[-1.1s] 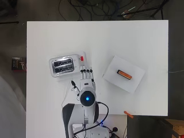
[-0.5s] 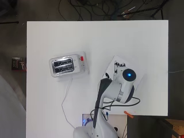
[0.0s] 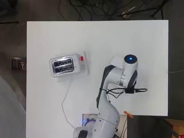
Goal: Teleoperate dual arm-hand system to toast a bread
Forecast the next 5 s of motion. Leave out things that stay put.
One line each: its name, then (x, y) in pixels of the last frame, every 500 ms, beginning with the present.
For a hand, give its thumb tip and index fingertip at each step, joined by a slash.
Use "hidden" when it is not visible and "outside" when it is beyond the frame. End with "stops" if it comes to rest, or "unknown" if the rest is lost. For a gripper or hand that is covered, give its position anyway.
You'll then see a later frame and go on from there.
slice of bread with orange crust: hidden hidden (107, 67) (57, 58) (57, 62) (61, 65) (59, 63) (63, 61) (64, 62) (64, 62) (65, 62)
white five-fingered robot hand: (118, 76)/(124, 67) (122, 75)/(124, 71) (105, 69)/(107, 65) (57, 61)/(57, 56) (57, 64)/(56, 59) (62, 67)/(60, 62) (59, 66)/(58, 61) (69, 63)/(71, 56) (95, 56)/(107, 47) (82, 62)/(90, 49) (84, 61)/(92, 52)

